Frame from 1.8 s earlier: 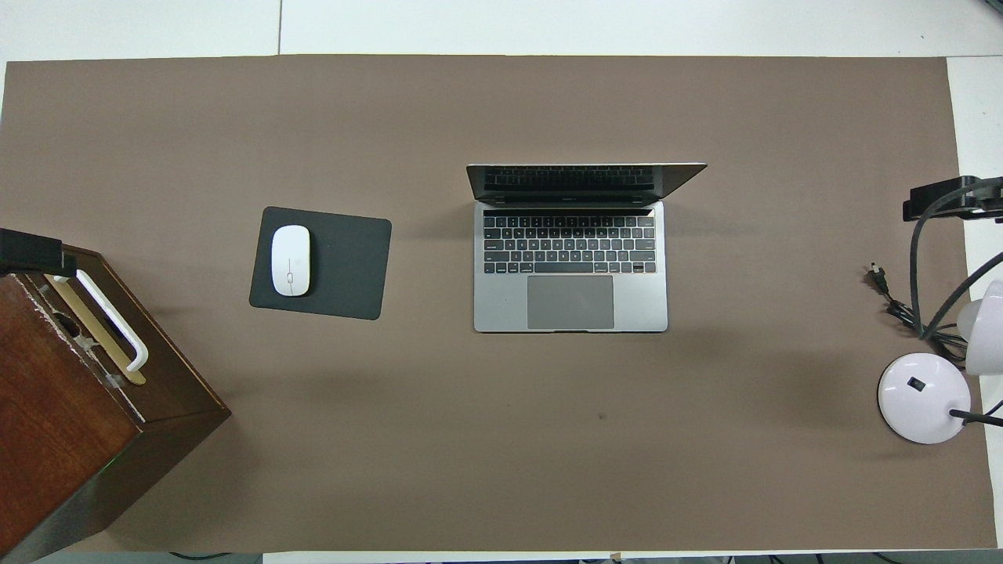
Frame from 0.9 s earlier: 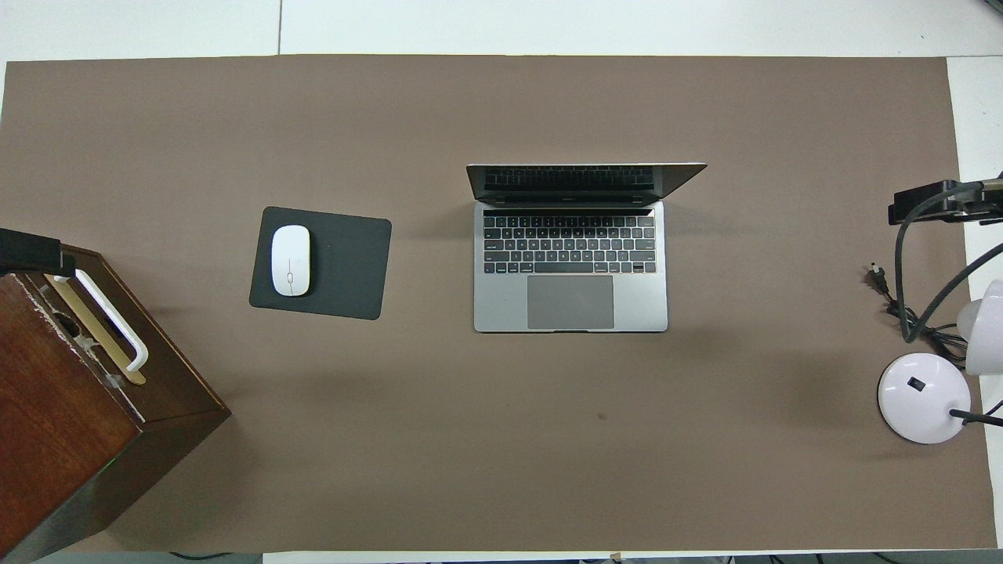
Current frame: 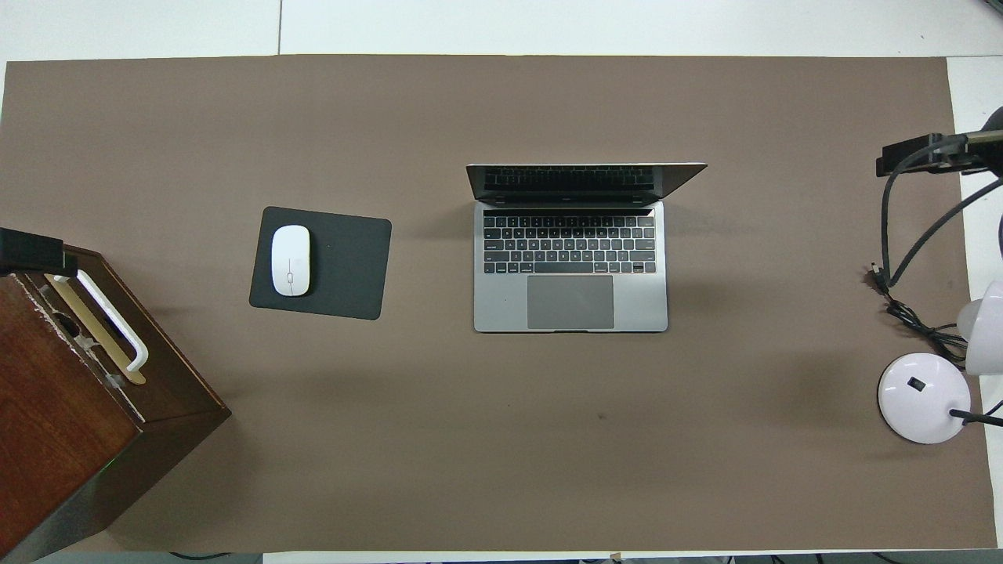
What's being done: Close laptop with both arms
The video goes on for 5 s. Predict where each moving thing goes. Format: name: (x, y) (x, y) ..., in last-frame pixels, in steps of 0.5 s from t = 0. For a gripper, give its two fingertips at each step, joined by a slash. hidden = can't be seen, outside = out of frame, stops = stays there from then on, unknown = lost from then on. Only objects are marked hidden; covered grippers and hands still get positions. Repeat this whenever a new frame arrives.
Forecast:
robot's left gripper: (64, 264)/outside (67, 264)/outside (66, 245)/outside (48, 267)/(46, 267) (52, 271)/(51, 271) (145, 256)/(144, 256) (244, 253)/(243, 253) (330, 277)/(329, 277) (400, 292)/(399, 292) (448, 302)/(447, 302) (479, 309)/(478, 309)
robot's right gripper: (964, 166)/(884, 168) (900, 93)/(852, 94) (813, 72)/(812, 72) (779, 70)/(778, 70) (766, 94)/(766, 94) (769, 95)/(769, 95) (770, 93)/(769, 93) (745, 101)/(745, 101) (695, 115)/(695, 115) (672, 121)/(671, 121) (648, 127)/(648, 127)

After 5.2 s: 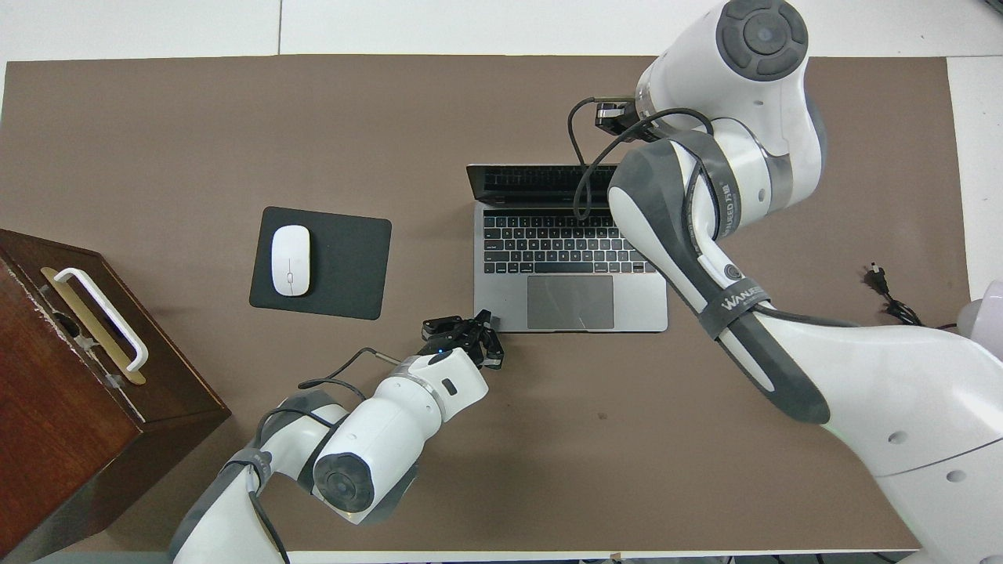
robot's right gripper: (626, 133)/(625, 133) (615, 147)/(614, 147) (619, 164)/(619, 164) (621, 164)/(621, 164) (643, 162)/(642, 162) (640, 176)/(639, 175) (638, 204)/(637, 204) (639, 221)/(639, 221) (630, 256)/(630, 256) (627, 301)/(627, 301) (630, 305)/(629, 304)

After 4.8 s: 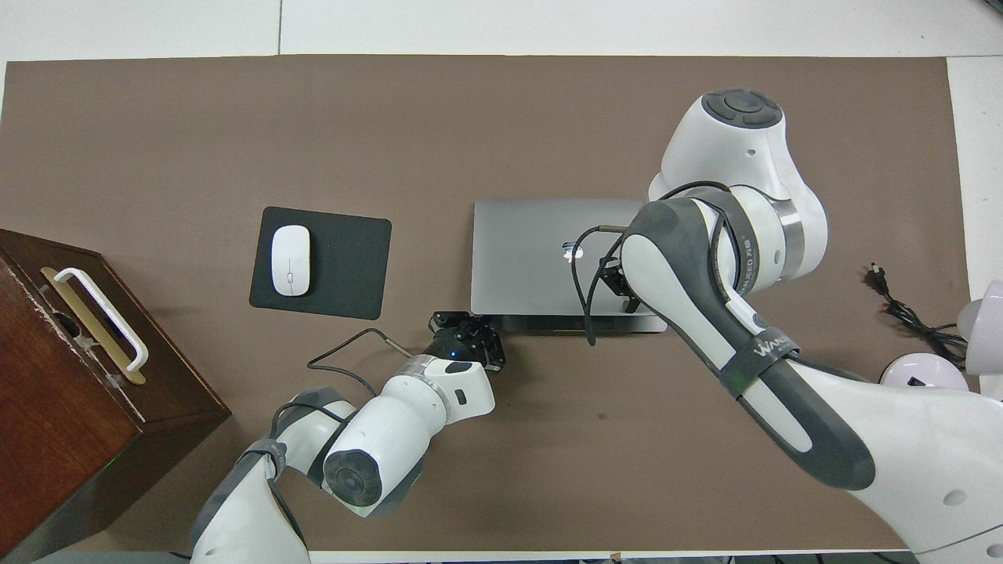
robot's left gripper: (491, 310)/(491, 310) (491, 310)/(491, 310) (488, 308)/(487, 307) (487, 307)/(486, 307) (485, 305)/(484, 305) (480, 302)/(480, 302) (464, 306)/(464, 306) (445, 323)/(444, 323) (402, 338)/(402, 338) (329, 317)/(328, 317) (284, 317)/(233, 301)
robot's right gripper: (630, 303)/(630, 303) (628, 306)/(627, 306) (625, 310)/(625, 310) (633, 303)/(633, 303) (753, 293)/(753, 293) (971, 234)/(970, 234) (931, 183)/(930, 183) (905, 204)/(874, 205) (945, 212)/(862, 211) (954, 219)/(871, 214) (958, 220)/(875, 214)

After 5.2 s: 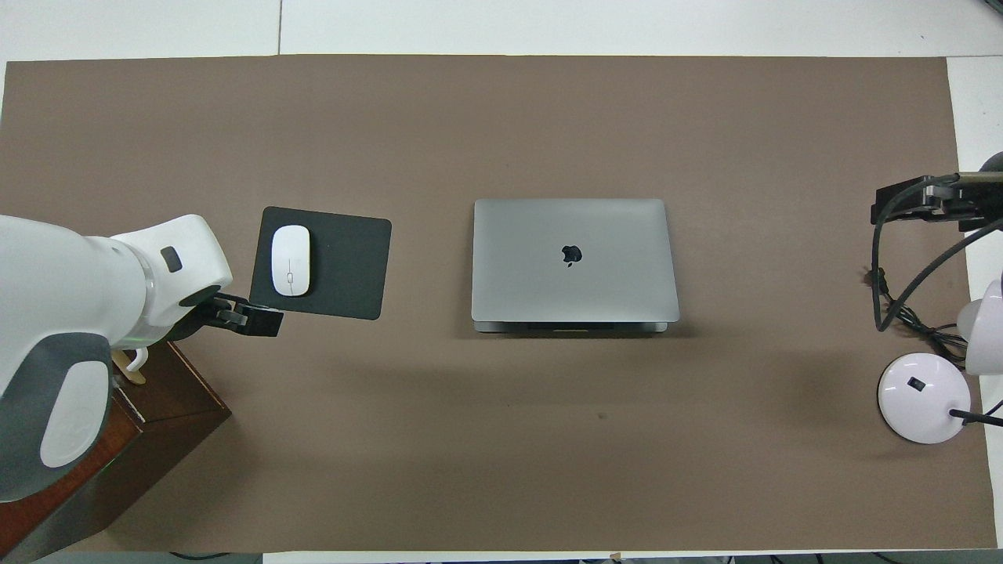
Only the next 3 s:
robot's left gripper: (270, 314)/(204, 295) (170, 286)/(96, 281) (102, 268)/(23, 269) (68, 262)/outside (83, 268)/(0, 273) (97, 250)/(16, 257) (98, 250)/(17, 257)

